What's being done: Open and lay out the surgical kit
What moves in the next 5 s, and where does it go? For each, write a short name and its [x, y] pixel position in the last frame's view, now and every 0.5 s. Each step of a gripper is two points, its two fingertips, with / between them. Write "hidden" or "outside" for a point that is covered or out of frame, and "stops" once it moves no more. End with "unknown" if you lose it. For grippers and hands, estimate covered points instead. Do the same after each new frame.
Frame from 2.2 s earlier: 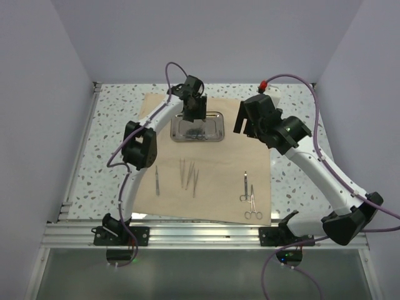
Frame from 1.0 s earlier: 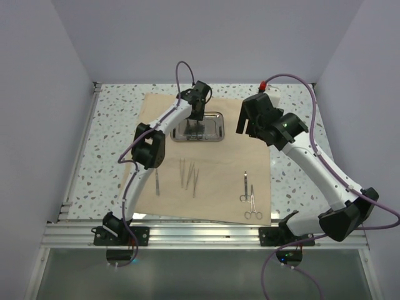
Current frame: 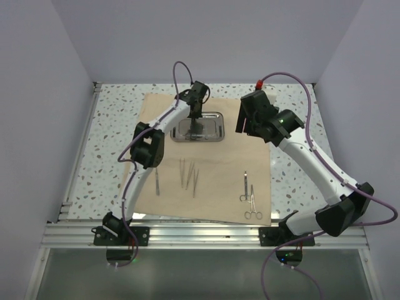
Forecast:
steel scissors: [195, 136] [211, 149] [226, 162] [235, 176] [243, 192] [245, 195] stops
robot's left gripper: [193, 119]/[193, 119] [190, 119]/[190, 119] [217, 131]/[217, 131] [246, 179]/[246, 179] [221, 152]/[236, 148] [168, 140]/[182, 137] [154, 139]/[167, 135] [151, 141]/[165, 137] [148, 141]/[161, 136] [146, 141]/[160, 136] [139, 131]/[153, 126]
robot's right gripper: [242, 126]/[261, 129] [253, 119]/[272, 124] [274, 119]/[295, 127] [304, 137]/[326, 148] [271, 116]/[294, 124] [214, 111]/[225, 111] [217, 128]/[225, 128] [215, 134]/[221, 134] [216, 134]/[217, 134] [217, 133]/[217, 133] [196, 125]/[196, 125]

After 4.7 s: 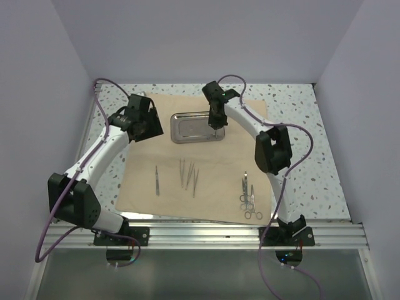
steel scalpel handle: [206, 137] [206, 137] [206, 137] [206, 137] [206, 137] [206, 137] [206, 137] [206, 137] [202, 137] [182, 153] [158, 178]
robot's left gripper: [147, 136]/[161, 132] [128, 130]/[142, 124] [126, 129]/[141, 124] [128, 131]/[142, 126] [127, 133]/[141, 128] [126, 133]/[140, 128] [126, 133]/[139, 128] [127, 133]/[141, 128] [127, 131]/[141, 126] [118, 125]/[133, 118] [111, 119]/[126, 112]
robot's right gripper: [215, 128]/[215, 128] [186, 138]/[188, 138] [214, 126]/[222, 127] [215, 132]/[221, 132] [216, 133]/[218, 133] [214, 135]/[215, 135] [212, 137]/[213, 137] [209, 138]/[209, 138] [205, 133]/[205, 133] [175, 155]/[175, 155] [161, 184]/[161, 184]

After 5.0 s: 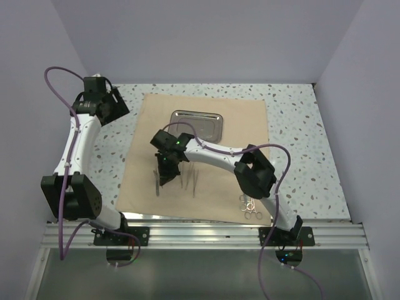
steel scalpel handle: [157, 178] [153, 185] stops
steel scalpel handle: [196, 136] [196, 136] [196, 136] [196, 136] [196, 136] [197, 136] [198, 135] [196, 126] [190, 110] [177, 123] [160, 150]
robot's left gripper: [111, 119]/[126, 112] [113, 119]/[128, 111] [166, 107]/[180, 104] [196, 116]/[207, 115] [201, 114]/[211, 115] [202, 117]/[205, 118] [203, 118]/[203, 118] [199, 118]/[199, 118] [189, 99]/[189, 99] [178, 115]/[178, 115] [159, 139]/[159, 139]
robot's right gripper: [161, 184]/[161, 184] [145, 188]/[166, 187] [218, 120]/[239, 124] [230, 146]/[253, 148] [236, 147]/[258, 150] [239, 150]/[262, 153] [242, 152]/[264, 155] [242, 153]/[263, 156] [241, 153]/[262, 156] [241, 153]/[262, 156] [235, 144]/[255, 148]

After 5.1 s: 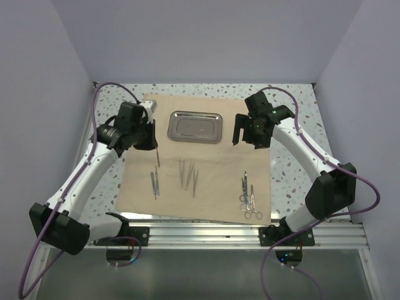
steel scalpel handle: [157, 154] [152, 181] [150, 201] [148, 215] [148, 216] [148, 216] [148, 217] [150, 220] [153, 200] [154, 180] [151, 182]
robot's left gripper: [157, 145]/[157, 145] [150, 170]/[150, 170] [145, 179]/[145, 179] [145, 162]/[154, 162] [147, 202]/[156, 202] [146, 211]/[154, 211] [143, 215]/[151, 214] [150, 215]/[152, 215] [158, 195]/[158, 195] [155, 172]/[155, 172] [150, 174]/[157, 174]
robot's right gripper: [235, 144]/[255, 147] [235, 145]/[255, 148] [235, 148]/[254, 151] [232, 145]/[251, 148] [233, 150]/[253, 152] [234, 150]/[253, 152] [231, 153]/[251, 154] [231, 152]/[251, 153] [231, 151]/[250, 152] [231, 145]/[250, 147] [231, 144]/[252, 145]

